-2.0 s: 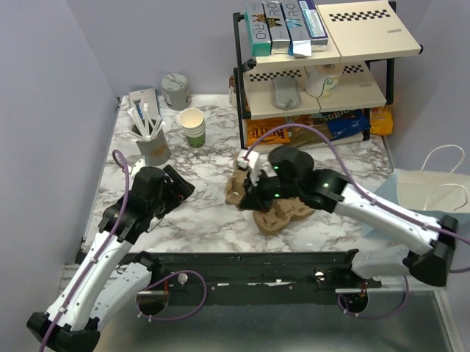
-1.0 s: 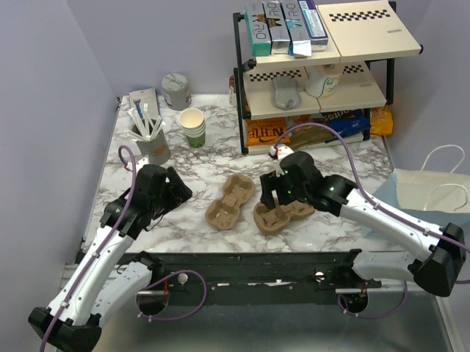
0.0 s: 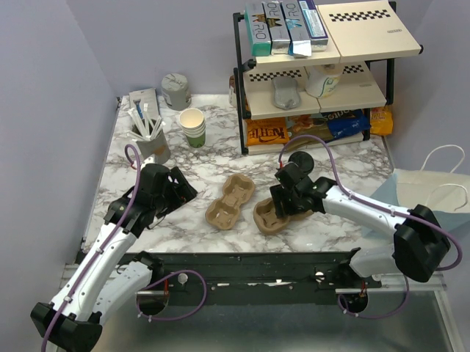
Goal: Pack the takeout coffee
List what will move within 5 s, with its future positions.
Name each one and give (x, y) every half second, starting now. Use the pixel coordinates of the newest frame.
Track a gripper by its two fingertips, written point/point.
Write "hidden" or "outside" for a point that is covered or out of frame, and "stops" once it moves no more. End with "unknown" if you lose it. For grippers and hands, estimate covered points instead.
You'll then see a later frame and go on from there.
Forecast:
stack of brown cardboard cup carriers: (284, 213) (283, 210) (300, 208) (330, 168) (350, 149) (352, 160) (350, 168) stops
robot's left gripper: (174, 204)/(195, 192) (173, 204)/(195, 192) (173, 204)/(195, 193) (174, 200)/(196, 189) (175, 196)/(197, 185) (177, 193)/(199, 183) (174, 185)/(197, 176) (177, 192)/(200, 183) (178, 198)/(200, 189) stops
robot's right gripper: (278, 212)/(296, 208) (280, 210)/(291, 207) (295, 208)/(309, 208) (327, 154)/(341, 156) (350, 147)/(363, 150) (345, 164)/(358, 168) (342, 155)/(360, 161) (283, 157)/(302, 152) (284, 157)/(298, 155) (286, 159)/(298, 157) (291, 159)/(297, 158)

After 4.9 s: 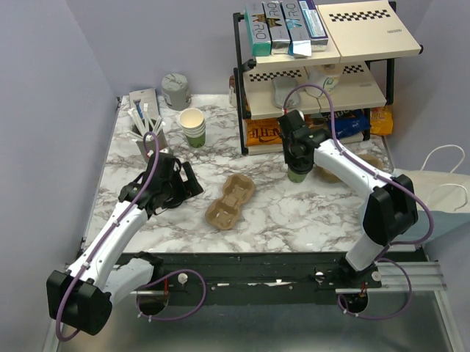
green coffee cup with black lid: (300, 166) (302, 165) (280, 164) (276, 168) (282, 171) (285, 170) stops
light blue paper bag: (420, 205) (420, 205) (420, 205) (420, 205) (420, 205) (420, 205) (420, 205) (420, 205) (416, 207) (376, 177) (336, 155)
robot's left gripper: (180, 198)/(202, 189) (180, 199)/(202, 190) (183, 200)/(204, 191) (184, 202)/(205, 193) (185, 205)/(206, 196) (185, 207)/(206, 197) (188, 204)/(208, 196) (233, 172)/(254, 169) (235, 176)/(255, 174) (224, 182)/(246, 180) (206, 192)/(228, 187)
robot's right gripper: (290, 159)/(297, 158) (296, 159)/(298, 158) (279, 160)/(281, 159) (274, 164)/(275, 163) (277, 167)/(279, 166) (272, 168)/(291, 160) (337, 135)/(365, 141) (389, 148)/(418, 165) (383, 177)/(387, 179) (393, 153)/(393, 153) (362, 117)/(362, 117)

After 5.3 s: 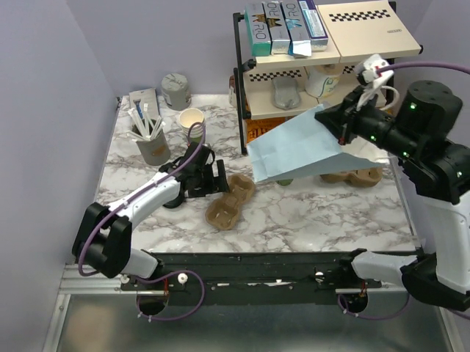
brown cardboard cup carrier: (230, 202) (228, 202) (205, 199) (176, 202) (164, 199) (162, 191) (161, 197) (161, 206) (160, 208) (163, 204) (178, 180)
light blue paper bag: (314, 148) (285, 136) (266, 134) (241, 150) (228, 166) (223, 180) stops
robot's left gripper: (207, 194)/(228, 190) (222, 188)/(230, 186) (197, 189)/(198, 189) (145, 194)/(145, 194) (139, 189)/(139, 188) (140, 177)/(141, 176) (147, 176)/(147, 176) (142, 188)/(143, 188) (142, 190)/(142, 189) (137, 191)/(148, 185) (118, 181)/(144, 168)
robot's right gripper: (319, 113)/(319, 113) (298, 103)/(298, 103) (273, 100)/(273, 100) (237, 127)/(237, 127) (229, 202)/(228, 202) (229, 197)/(227, 173) (202, 201)/(193, 166) (171, 222)/(157, 197) (166, 225)/(155, 202) (158, 214)/(154, 200) (173, 192)/(170, 177)

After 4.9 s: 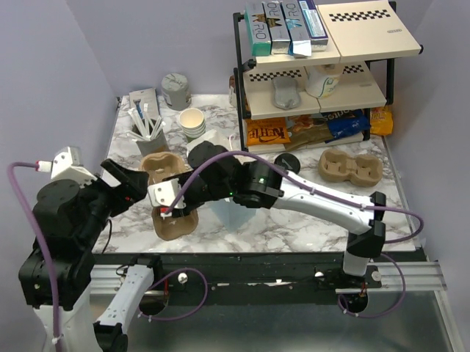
brown cardboard cup carrier: (169, 196) (203, 134) (217, 142) (228, 155) (231, 162) (227, 170) (220, 161) (227, 167) (229, 171) (230, 177) (230, 187)
light blue paper bag: (223, 180) (225, 181) (225, 181) (228, 183) (228, 183) (225, 186) (221, 181) (227, 183) (229, 185) stops
robot's left gripper: (121, 186)/(147, 172) (141, 174)/(163, 162) (173, 160)/(190, 149) (196, 161)/(203, 157) (188, 164)/(188, 164) (182, 165)/(182, 165) (188, 160)/(188, 160) (187, 160)/(187, 160) (188, 155)/(188, 155) stops
robot's right gripper: (168, 203)/(164, 189) (199, 145)/(198, 129) (215, 149)/(214, 135) (227, 162)/(223, 149) (230, 169)/(225, 157) (226, 177)/(220, 165) (216, 167)/(212, 154) (226, 177)/(222, 165) (227, 180)/(223, 168) (228, 189)/(223, 174) (225, 189)/(220, 174)

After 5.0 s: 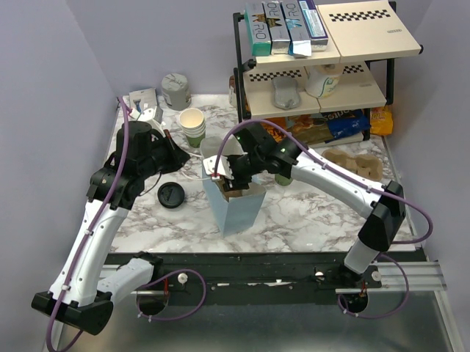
brown cardboard cup carrier: (230, 187) (229, 188) (228, 190) (228, 190) (228, 190) (226, 190) (226, 188) (227, 184) (227, 184) (241, 199) (236, 192)
light blue paper bag: (232, 186) (231, 186) (229, 186) (230, 186) (234, 186) (227, 186) (227, 185) (228, 180) (230, 180) (241, 196) (237, 191)
robot's left gripper: (188, 155)/(188, 155) (188, 156)/(188, 156) (187, 157)/(187, 157) (188, 156)/(188, 156) (172, 152)/(196, 149) (185, 117)/(210, 122) (208, 126)/(224, 141) (221, 137)/(221, 137) (207, 147)/(207, 147) (214, 172)/(214, 172) (207, 167)/(207, 167)
robot's right gripper: (225, 189)/(220, 174) (224, 181)/(222, 162) (223, 177)/(226, 158) (223, 179)/(227, 161) (225, 189)/(228, 171) (228, 159)/(243, 137) (254, 164)/(277, 146) (264, 165)/(287, 150) (268, 166)/(292, 150) (254, 210)/(258, 184) (248, 203)/(257, 186)

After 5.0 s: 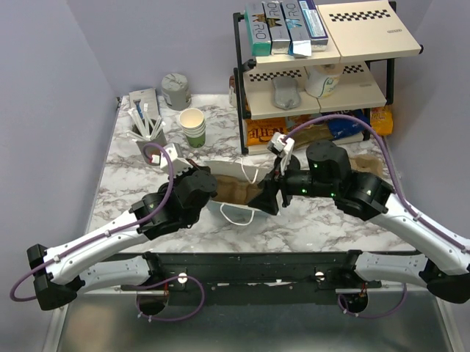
brown cardboard cup carrier: (236, 192) (235, 191) (246, 197) (249, 197) (244, 198) (237, 195) (235, 191) (236, 187) stops
light blue paper bag: (237, 191) (236, 191) (248, 201) (253, 202) (247, 202) (242, 192) (240, 183) (240, 176) (238, 176) (235, 176) (234, 176)
robot's left gripper: (207, 167)/(207, 167) (207, 171)/(207, 171) (221, 190)/(221, 190) (224, 203)/(224, 203) (217, 202)/(217, 202) (208, 196)/(208, 196) (214, 175)/(214, 175) (212, 182)/(212, 182) (188, 165)/(216, 157) (203, 133)/(229, 139) (211, 140)/(233, 147)
robot's right gripper: (248, 203)/(257, 186) (250, 201)/(261, 191) (261, 222)/(271, 206) (276, 232)/(281, 200) (273, 208)/(288, 181) (272, 182)/(296, 162) (264, 179)/(291, 177) (255, 181)/(282, 184) (268, 172)/(294, 173) (255, 144)/(280, 151) (245, 164)/(261, 166)

